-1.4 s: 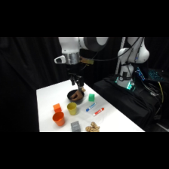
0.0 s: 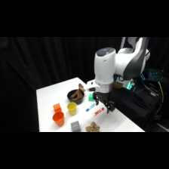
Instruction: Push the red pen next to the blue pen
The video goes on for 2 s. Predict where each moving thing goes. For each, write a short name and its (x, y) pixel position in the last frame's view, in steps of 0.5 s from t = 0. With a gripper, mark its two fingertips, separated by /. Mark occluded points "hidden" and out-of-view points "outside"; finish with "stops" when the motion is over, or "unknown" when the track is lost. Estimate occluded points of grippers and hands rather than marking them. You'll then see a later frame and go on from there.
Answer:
red pen: (99, 112) (99, 112) (99, 112) (98, 111) (95, 108)
robot gripper: (97, 105)/(108, 113) (100, 110)/(110, 118) (103, 115)/(113, 123) (98, 113)/(107, 121) (93, 110)/(100, 117)

